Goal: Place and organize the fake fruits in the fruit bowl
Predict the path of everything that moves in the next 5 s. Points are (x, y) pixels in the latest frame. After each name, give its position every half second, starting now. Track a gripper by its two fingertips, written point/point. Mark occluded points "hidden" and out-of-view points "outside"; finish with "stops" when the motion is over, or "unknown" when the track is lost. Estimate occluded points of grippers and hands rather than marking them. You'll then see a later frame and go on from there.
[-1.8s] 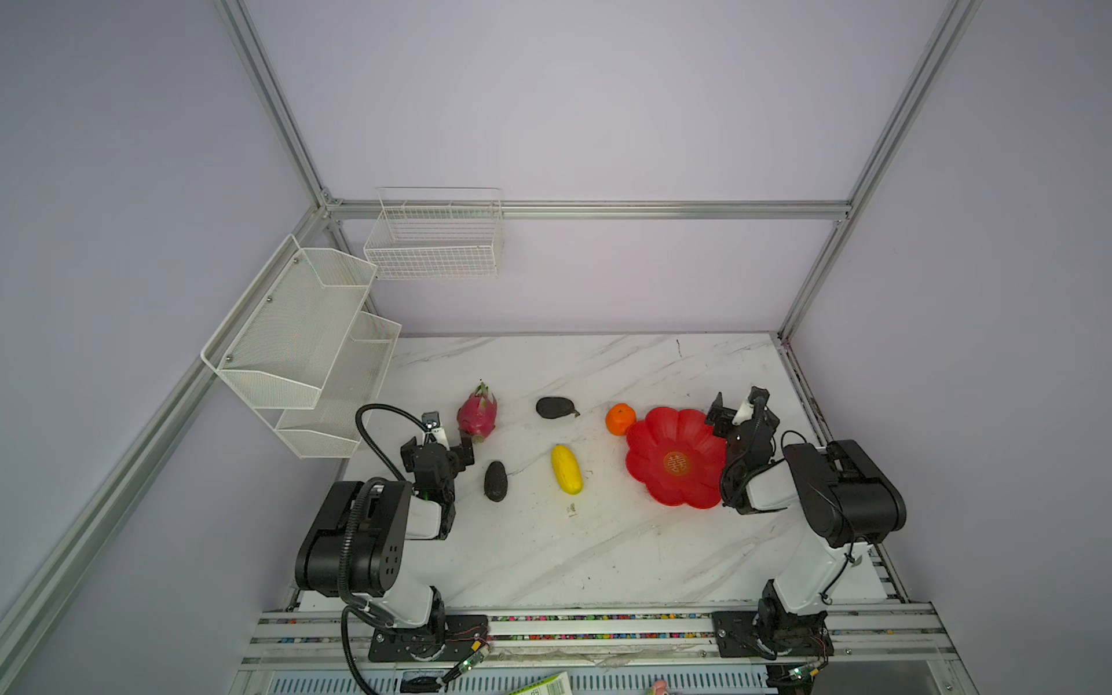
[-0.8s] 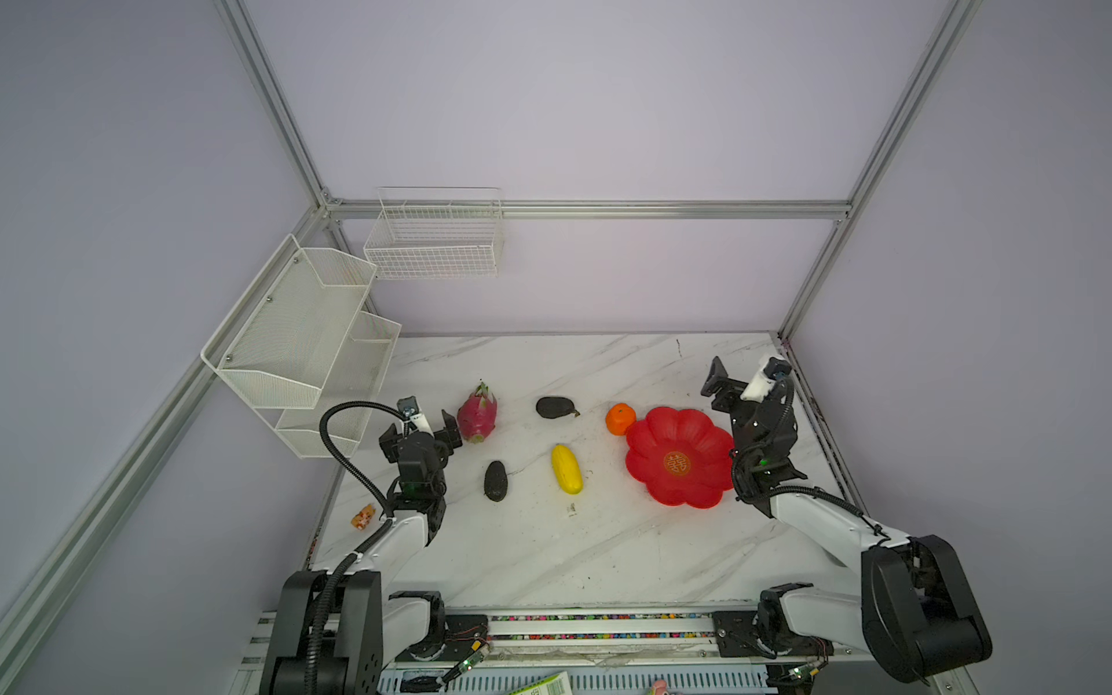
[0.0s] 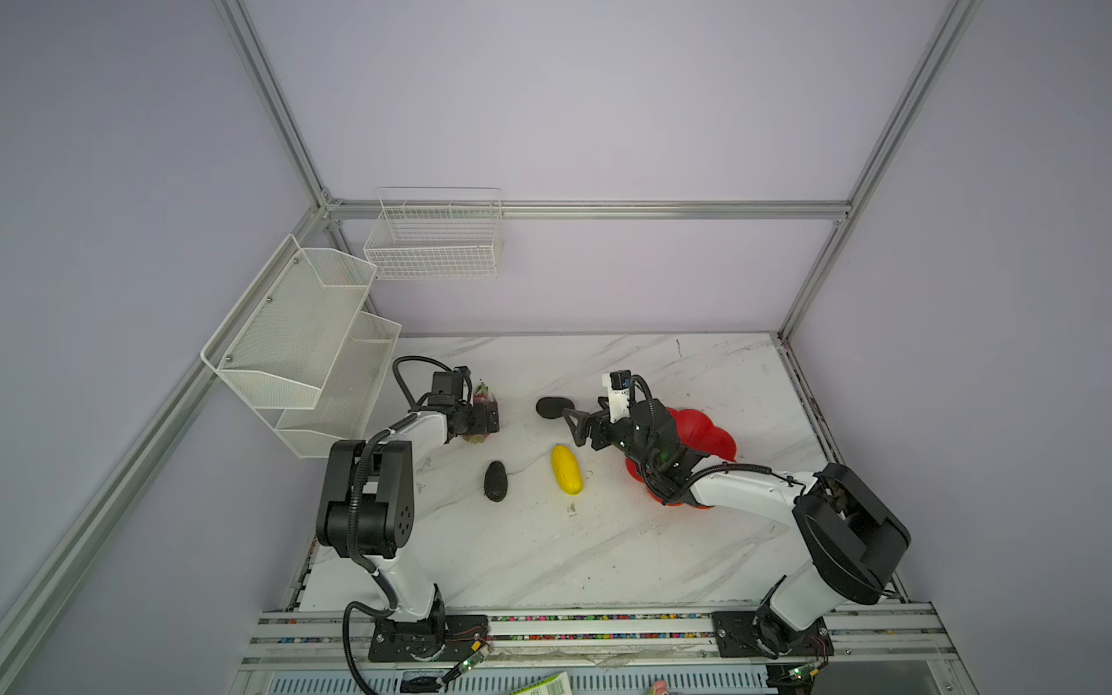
pink dragon fruit: (478, 414) (538, 396) (641, 412) (682, 445) (678, 460) stops
dark avocado: (556, 407) (556, 407) (556, 407) (556, 407) (556, 407) (556, 407) (556, 407) (556, 407) (578, 396) (630, 410) (653, 440)
robot's left gripper: (459, 421)/(497, 417) (491, 410)/(522, 412) (641, 410)/(668, 428) (663, 446)/(688, 466) (663, 446)/(694, 473) (607, 363)/(640, 393) (545, 387)/(571, 408) (543, 400)/(565, 419) (552, 400)/(566, 408) (638, 421)/(652, 430) (636, 438)/(655, 448)
robot's right gripper: (564, 412)/(598, 400) (594, 407)/(630, 404) (681, 430)/(713, 446) (695, 449)/(729, 466) (695, 450)/(729, 467) (666, 429)/(699, 437) (637, 429)/(668, 432) (629, 429)/(660, 432) (638, 423)/(667, 427) (656, 430)/(683, 437) (663, 435)/(690, 443)

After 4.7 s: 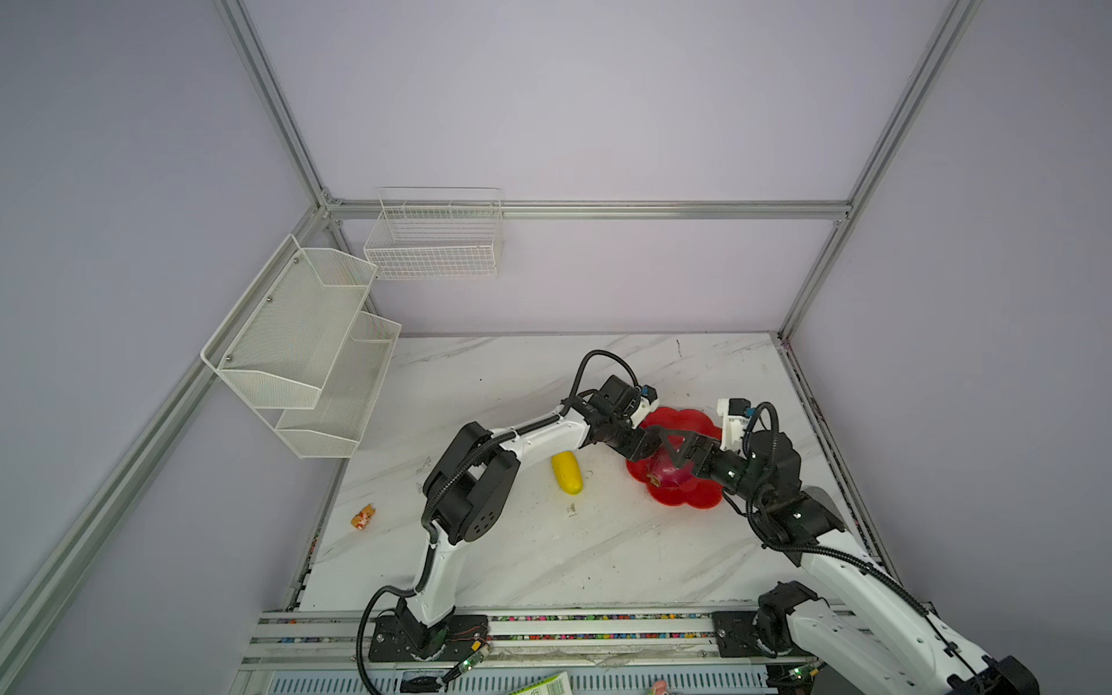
dark avocado: hidden hidden (495, 481) (497, 481) (506, 478) (602, 431) (644, 440) (649, 452) stops
robot's left gripper: (637, 441)/(651, 449) (636, 436)/(656, 447) (548, 406)/(580, 413) (483, 476)/(515, 473) (495, 481)/(514, 479) (599, 421)/(616, 427) (637, 440)/(652, 448) (637, 442)/(655, 452) (626, 427)/(654, 442) (548, 457)/(581, 463) (553, 468)/(584, 472)
robot's right gripper: (661, 431)/(688, 439) (662, 435)/(689, 444) (638, 443)/(669, 444) (587, 461)/(614, 454) (599, 452)/(625, 445) (678, 416)/(704, 428) (681, 421)/(707, 435) (681, 423)/(707, 436) (684, 419)/(713, 430) (633, 442)/(662, 441) (635, 440)/(664, 440)

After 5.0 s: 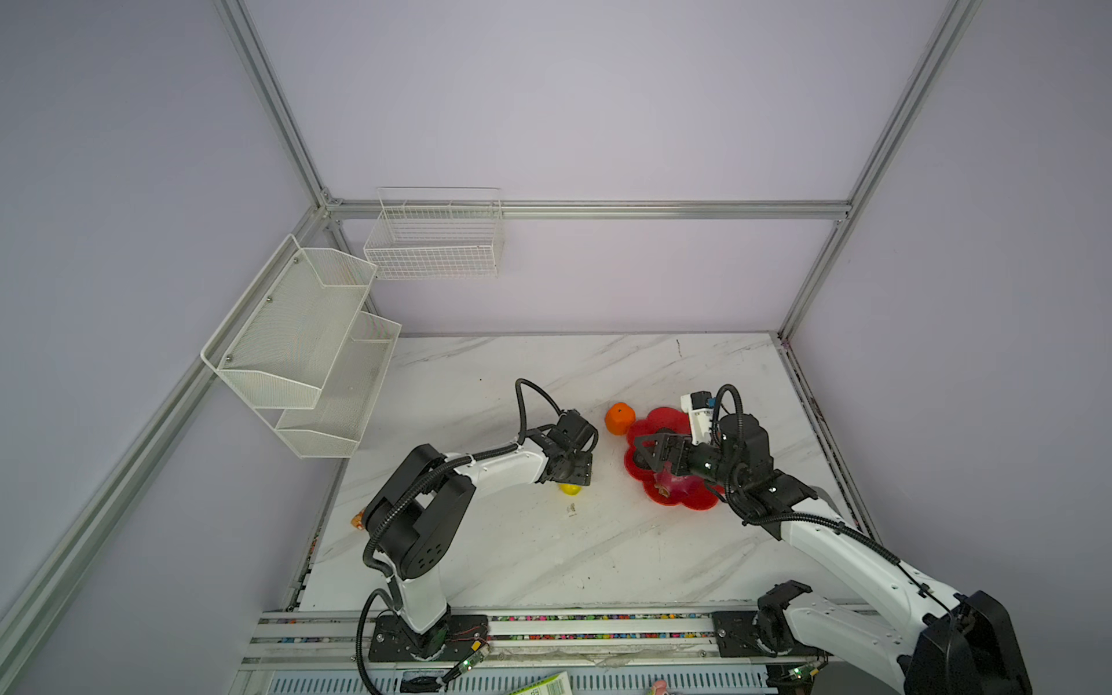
yellow mango: (568, 469) (590, 456) (668, 427) (686, 420) stops
round orange fruit: (620, 419) (620, 419) hidden hidden hidden (620, 419) (620, 419) (619, 417) (624, 416) (642, 418) (650, 427)
robot's left gripper: (553, 468)/(584, 472) (571, 466)/(588, 469) (671, 419)/(687, 426) (677, 424)/(692, 436) (672, 417)/(690, 435) (623, 369)/(650, 387) (605, 395)/(630, 410) (606, 409)/(631, 422) (605, 407)/(624, 417) (617, 385)/(636, 397) (642, 421)/(659, 435)
robot's right gripper: (635, 440)/(664, 440) (653, 430)/(682, 438) (711, 428)/(736, 446) (712, 436)/(739, 454) (708, 435)/(736, 453) (691, 431)/(719, 444) (644, 430)/(672, 435) (644, 429)/(672, 433) (645, 429)/(673, 432) (654, 429)/(683, 437) (662, 430)/(691, 439)

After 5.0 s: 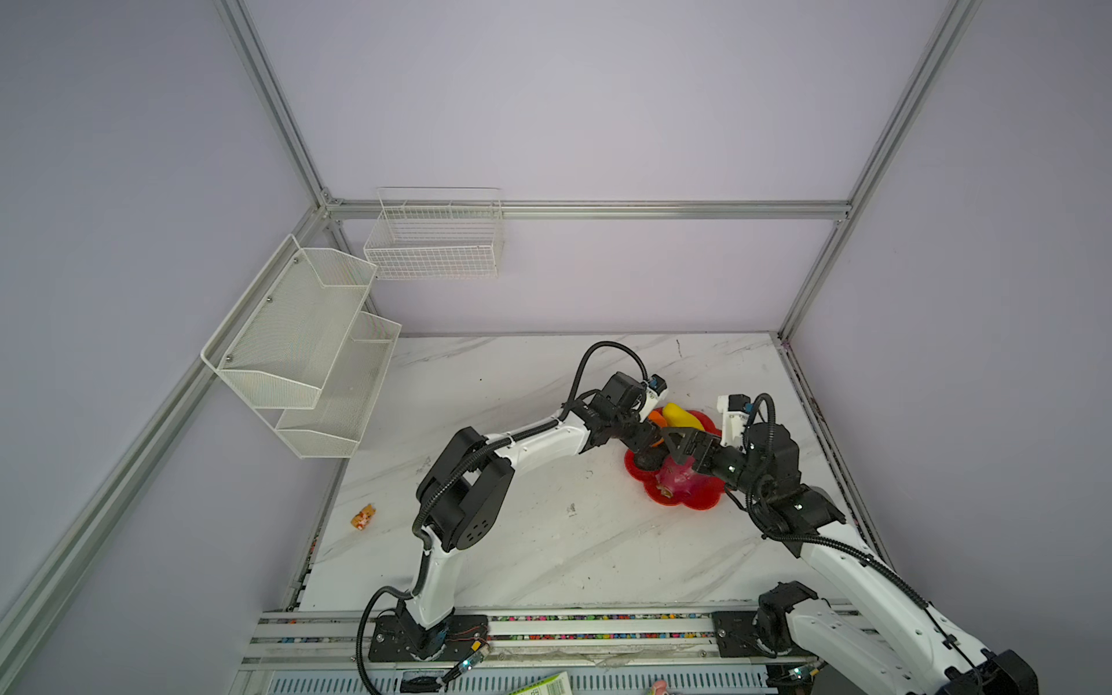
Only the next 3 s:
robot's left gripper: (642, 421)/(659, 435) (637, 422)/(659, 441) (570, 368)/(611, 388) (414, 434)/(460, 428) (398, 448)/(442, 434) (420, 442)/(462, 436) (421, 438)/(463, 433)
robot's right gripper: (662, 430)/(691, 439) (663, 431)/(693, 440) (708, 396)/(739, 414) (757, 414)/(795, 435) (726, 414)/(768, 424) (716, 392)/(757, 397) (707, 395)/(749, 398)

